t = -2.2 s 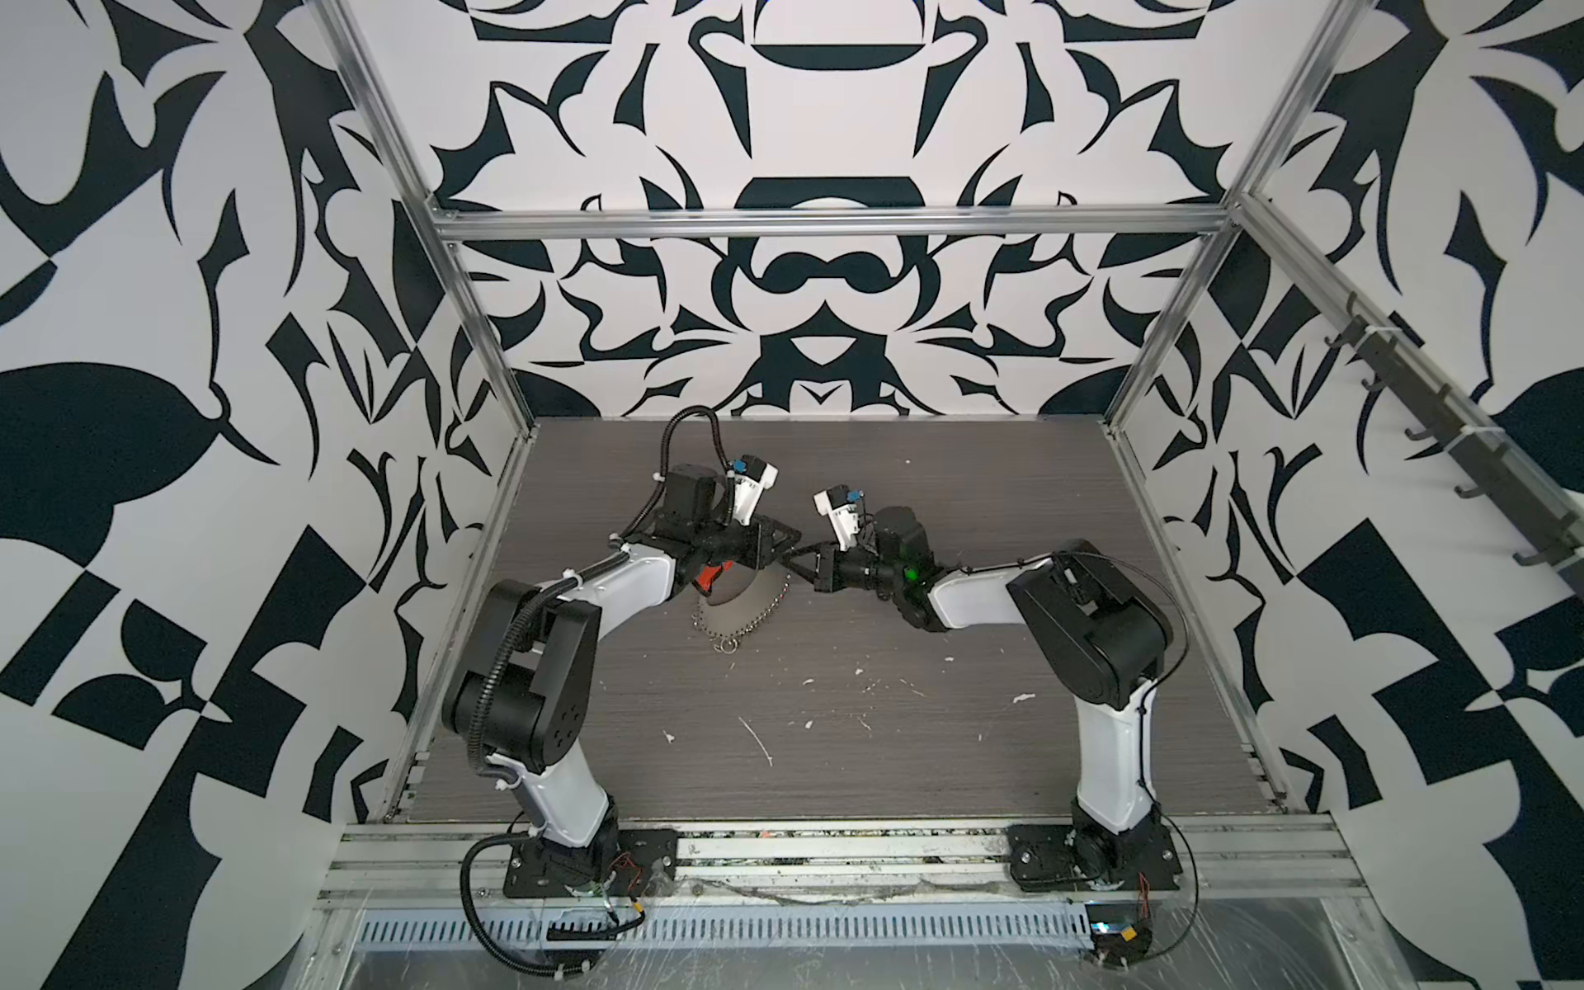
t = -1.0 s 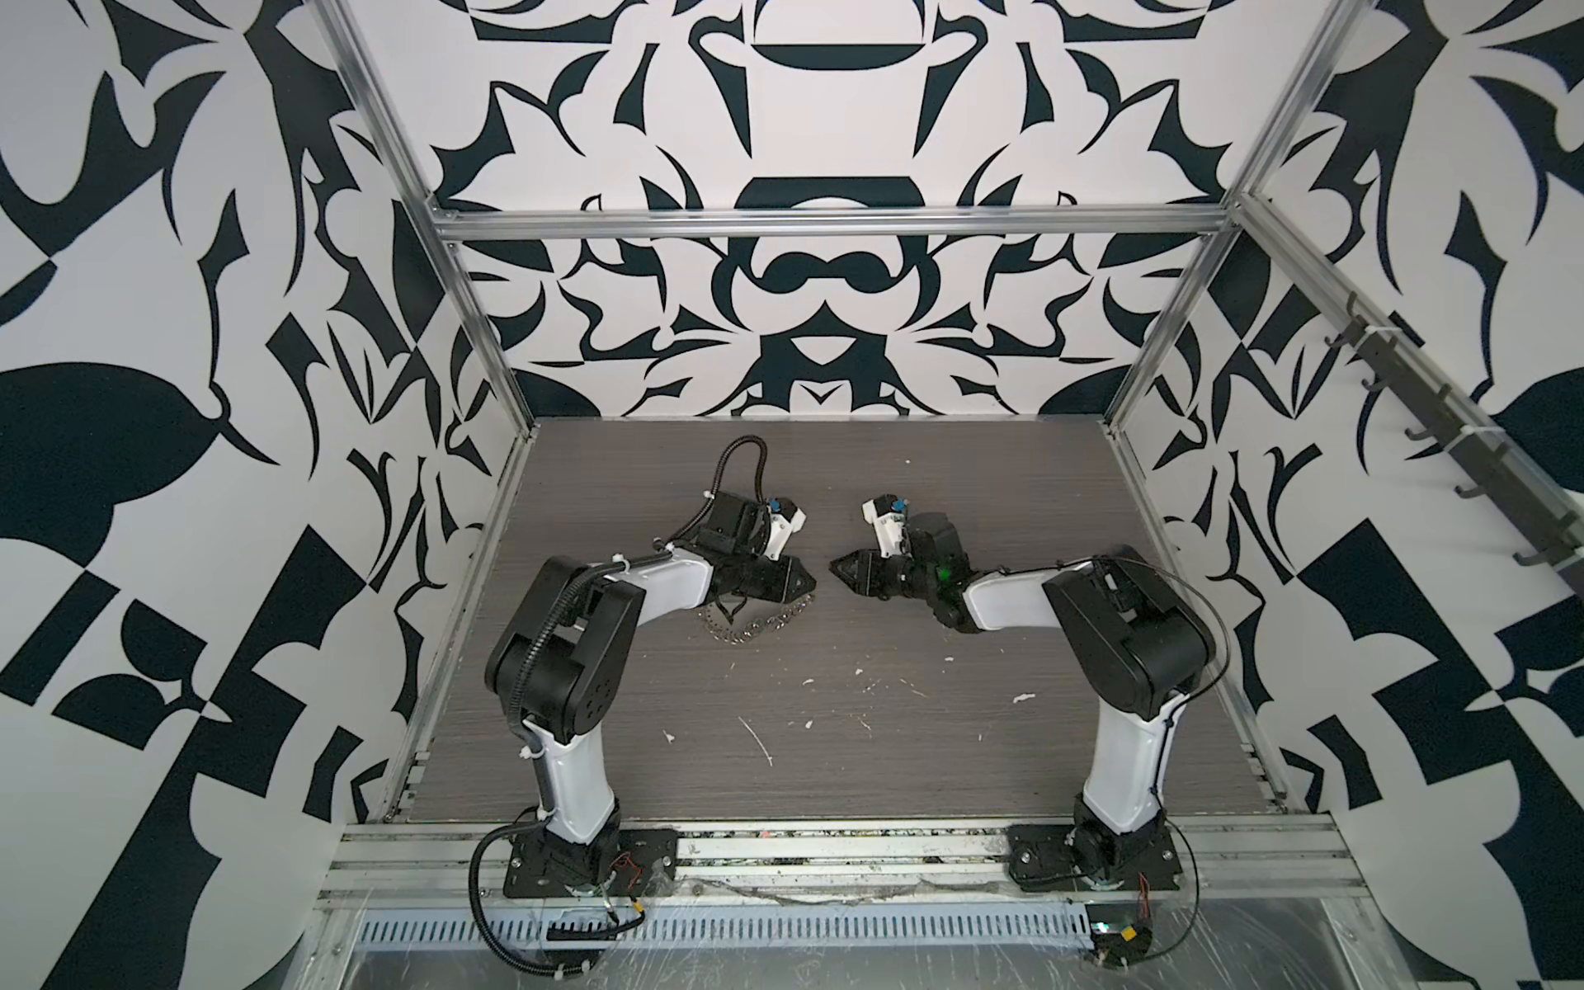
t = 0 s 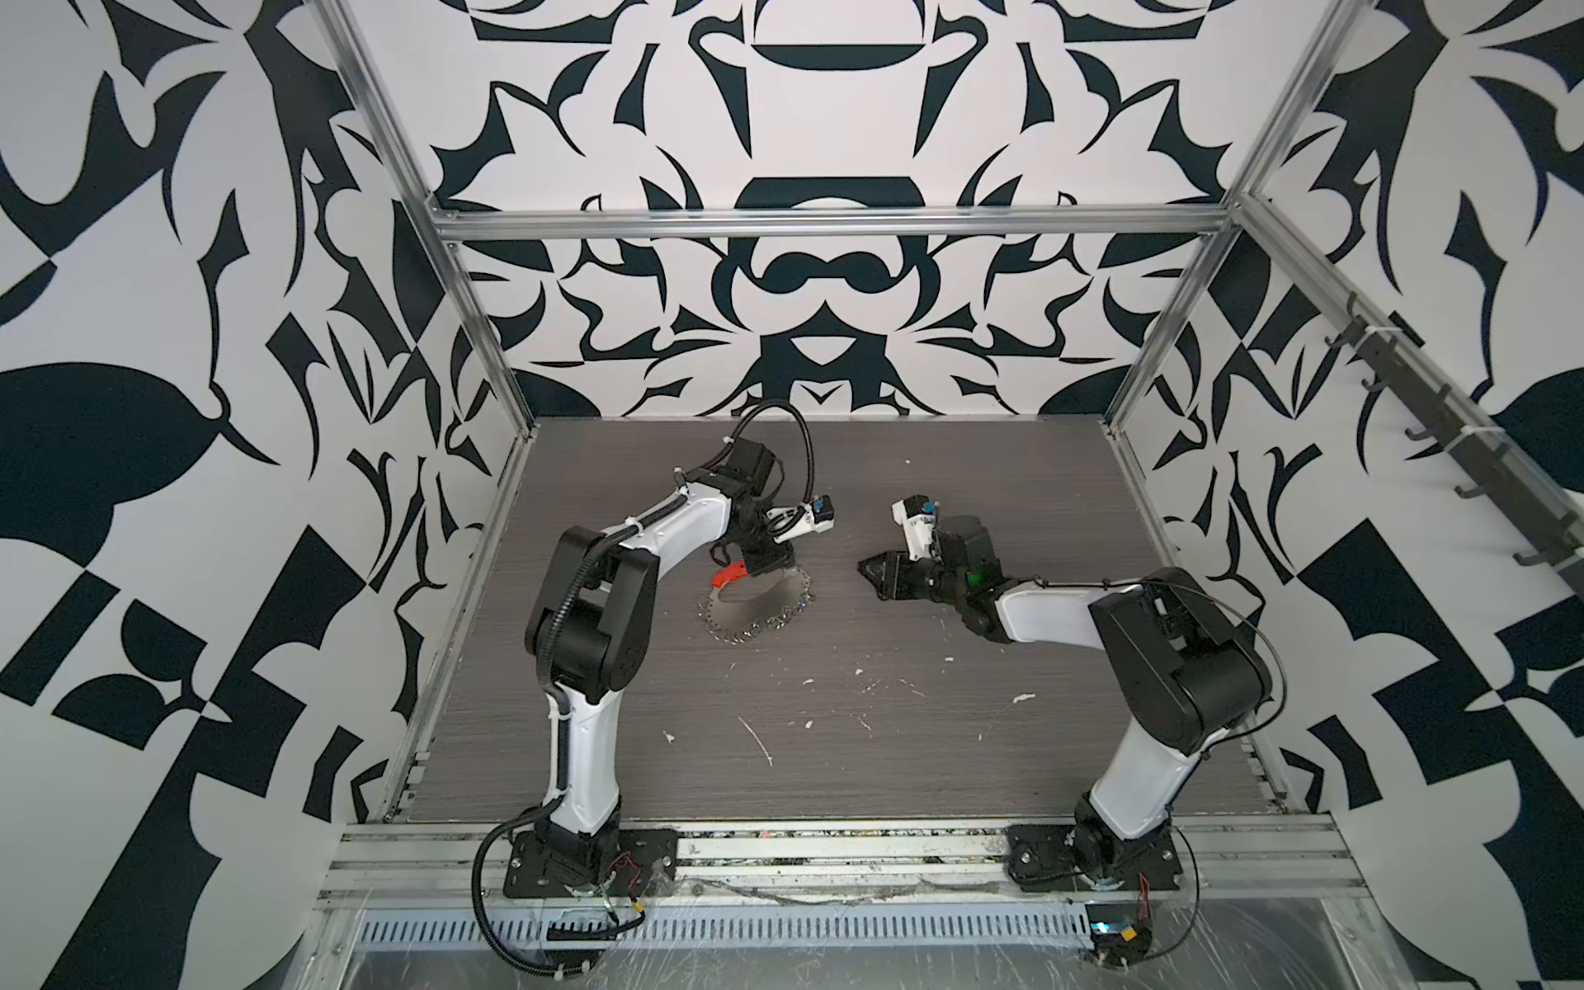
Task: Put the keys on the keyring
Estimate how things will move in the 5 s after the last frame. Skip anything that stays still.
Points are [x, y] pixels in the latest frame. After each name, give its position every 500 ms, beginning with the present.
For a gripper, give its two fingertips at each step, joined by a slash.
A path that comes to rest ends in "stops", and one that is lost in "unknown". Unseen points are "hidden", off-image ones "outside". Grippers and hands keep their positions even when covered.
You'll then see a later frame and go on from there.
metal keyring holder with red handle: [755, 601] [755, 601] [755, 601] [755, 601] [776, 588] [829, 554] [789, 551] [795, 558] [827, 562] [782, 562] [785, 559]
robot's left gripper: [790, 552]/[794, 565] [801, 560]/[803, 575] [807, 568]/[806, 582] [810, 570]/[810, 578] [813, 576]/[813, 576] [818, 531]/[818, 531] [807, 514]/[807, 514] [808, 522]/[808, 522] stops
robot's right gripper: [859, 566]/[870, 566] [862, 568]/[873, 568] [865, 561]/[875, 562] [866, 563]/[876, 565] [868, 566]/[878, 567] [845, 524]/[855, 520] [828, 498]/[834, 491] [815, 522]/[819, 515] [809, 523]/[813, 516] [801, 522]/[801, 522] [801, 521]/[801, 521]

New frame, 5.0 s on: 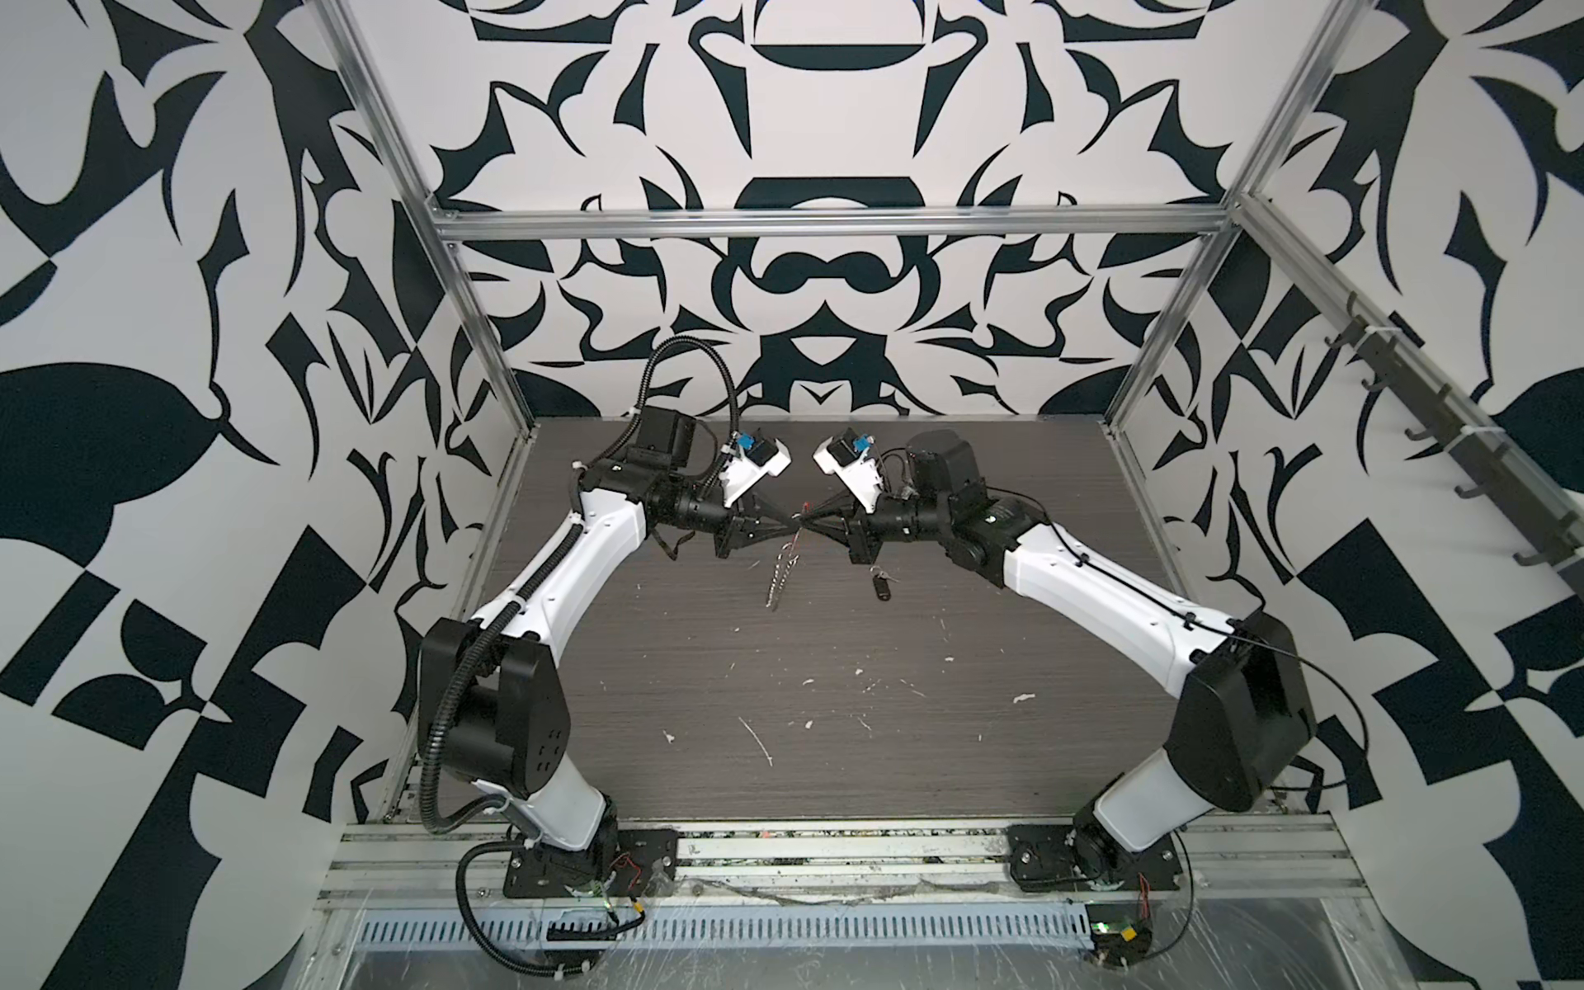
metal keyring holder with red handle: [785, 559] [812, 561] [795, 556] [799, 546] [811, 561] [809, 564] [795, 540] [797, 493] [795, 482] [799, 488] [791, 475]
robot's left gripper: [800, 528]/[800, 528] [802, 528]/[802, 528] [805, 522]/[805, 522] [814, 501]/[816, 504] [808, 484]/[816, 498] [772, 476]/[780, 487] [779, 481]/[784, 487] [775, 464]/[780, 467] [777, 434]/[780, 436] [779, 423]/[781, 424] [779, 417]/[780, 418]
robot's right gripper: [801, 521]/[801, 521] [803, 521]/[803, 521] [805, 518]/[805, 518] [808, 516]/[808, 516] [807, 512]/[807, 512] [804, 516]/[804, 516] [805, 498]/[805, 498] [806, 463]/[806, 463] [804, 439]/[804, 439] stops

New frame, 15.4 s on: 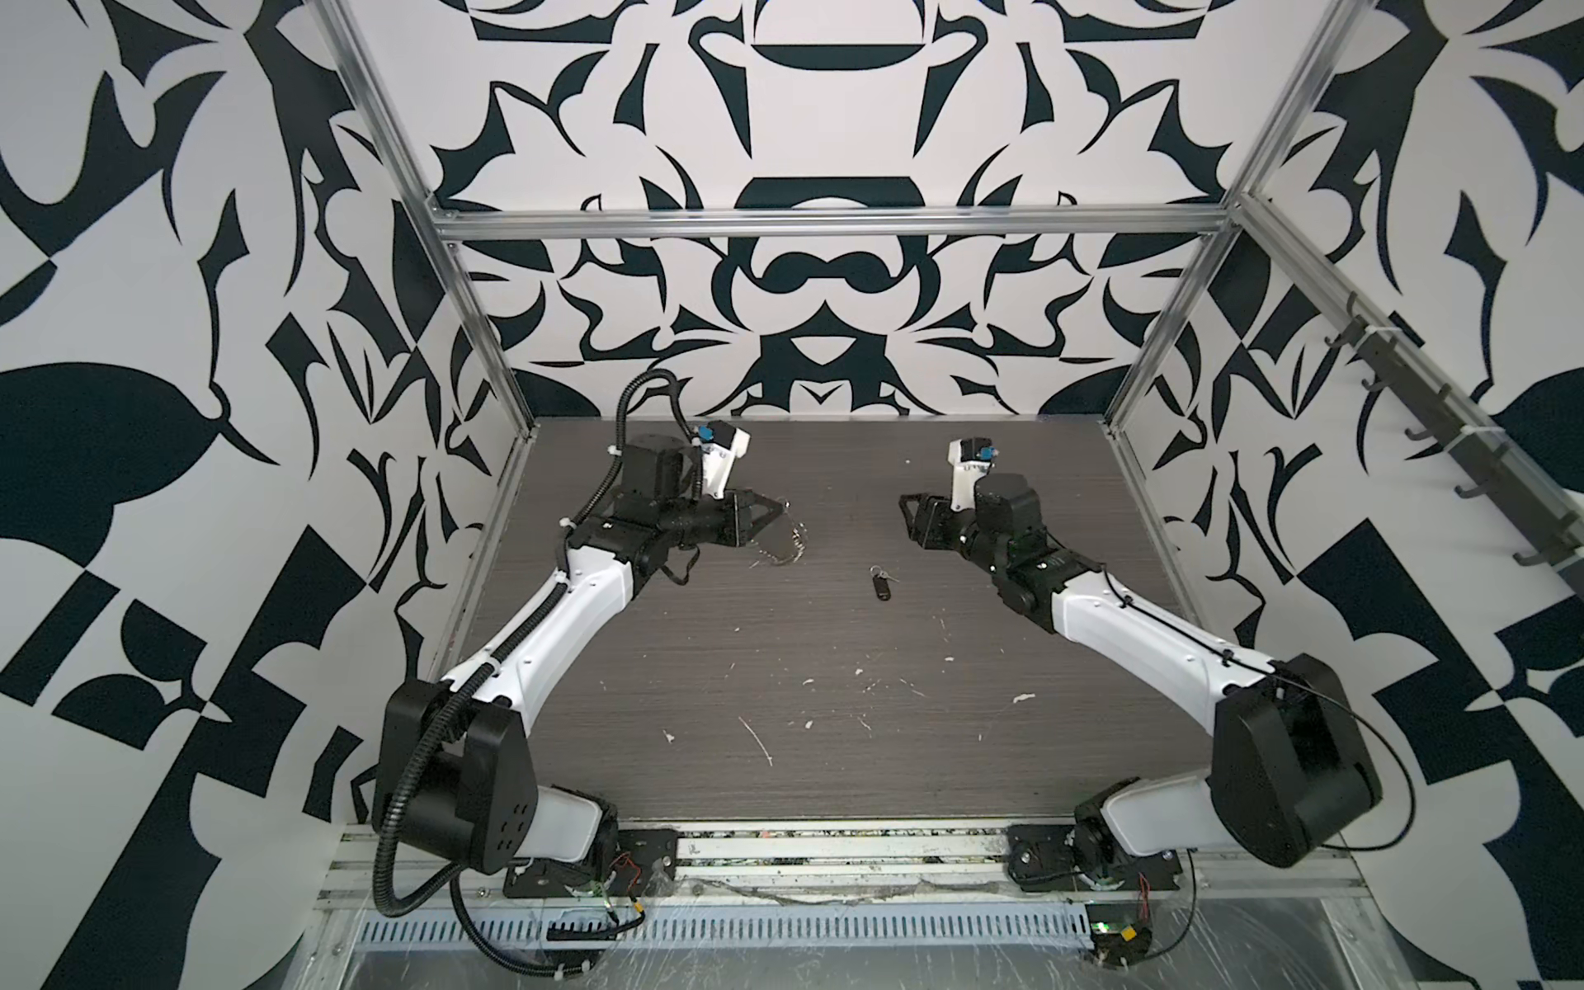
metal keyring holder with red handle: [772, 532] [789, 568] [787, 565] [781, 570] stops
robot's left gripper: [779, 508]/[779, 508] [771, 512]/[771, 512] [767, 552]/[767, 552] [768, 558]/[768, 558] [764, 549]/[764, 549] stops
robot's right gripper: [902, 499]/[932, 501] [931, 540]/[960, 549] [906, 549]/[931, 556] [891, 545]/[911, 552] [870, 570]/[888, 577] [844, 578]/[861, 583] [871, 553]/[884, 553] [875, 569]/[889, 571] [865, 567]/[876, 570] stops

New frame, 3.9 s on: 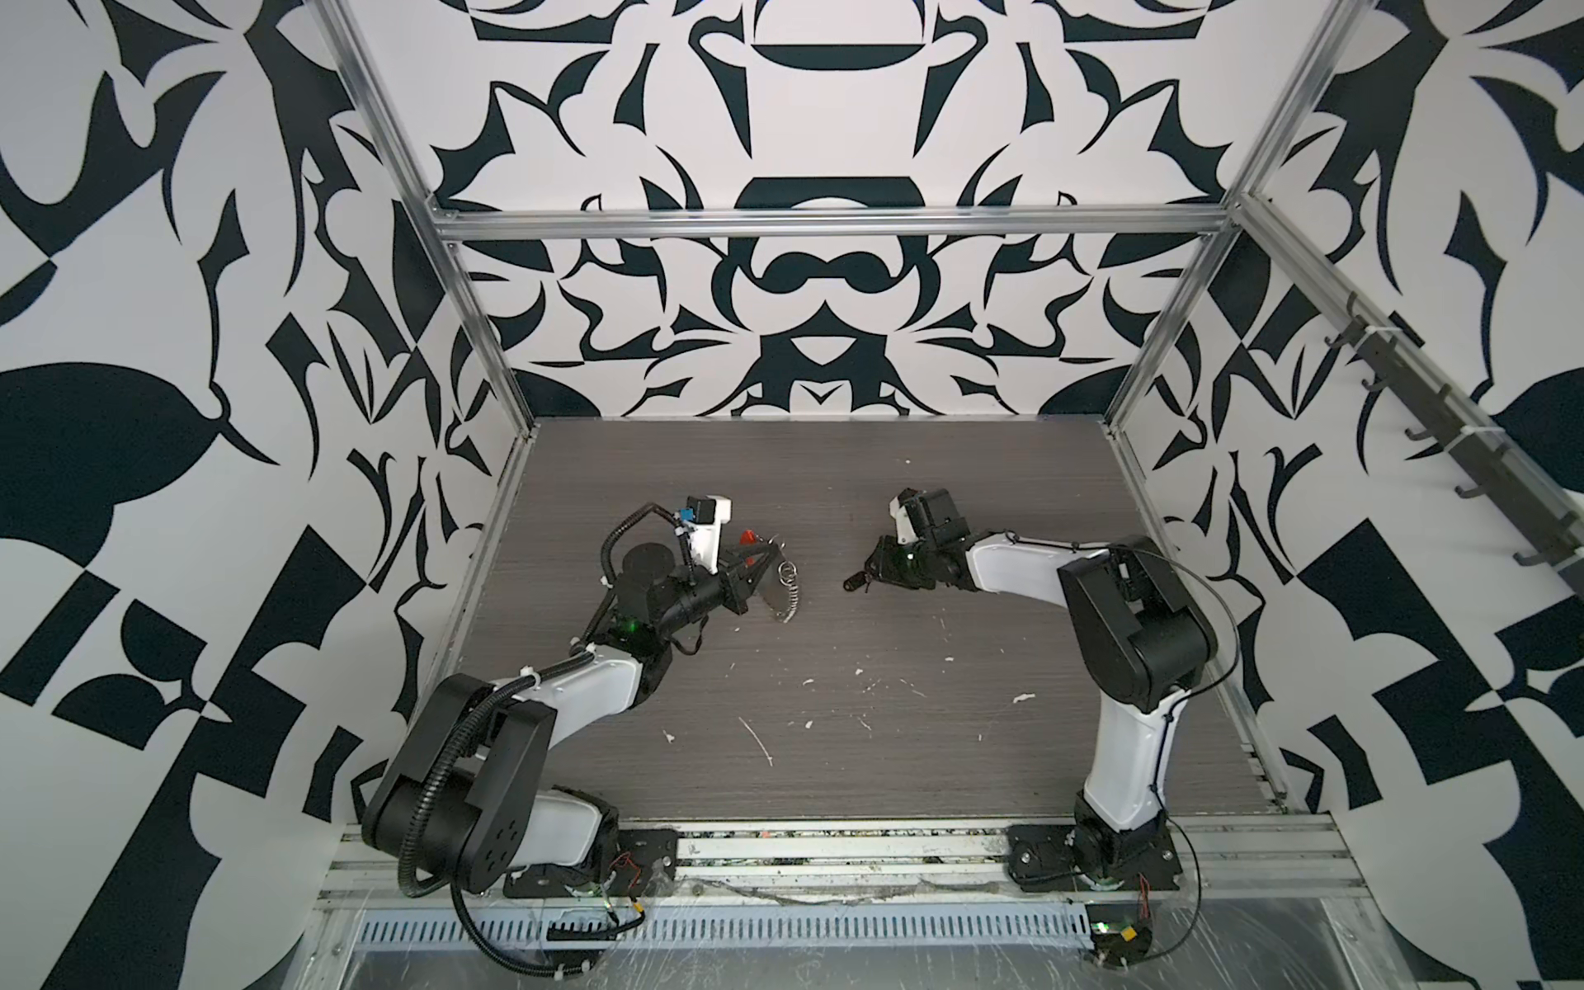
metal keyring holder with red handle: [770, 577] [771, 577] [772, 577] [772, 577] [772, 577] [773, 577] [774, 577] [778, 570] [788, 553] [808, 559] [814, 578]
key with black head: [859, 579] [857, 580] [854, 581] [854, 582] [854, 582] [853, 578] [850, 571] [852, 559] [860, 539] [856, 551] [843, 558]
robot's left gripper: [775, 547]/[775, 547] [776, 547]/[776, 547] [776, 547]/[776, 547] [777, 548]/[777, 548] [777, 548]/[777, 548] [778, 548]/[778, 548] [778, 548]/[778, 548] [778, 543]/[778, 543] [777, 521]/[777, 521] [800, 535]/[800, 535] [810, 542]/[810, 542]
robot's right gripper: [866, 566]/[879, 569] [861, 568]/[871, 570] [863, 570]/[866, 571] [859, 571]/[868, 573] [862, 575]/[872, 577] [862, 577]/[868, 578] [863, 577]/[863, 577] [860, 531]/[860, 531] [867, 525]/[867, 525] [870, 546]/[870, 546] [853, 550]/[853, 550]

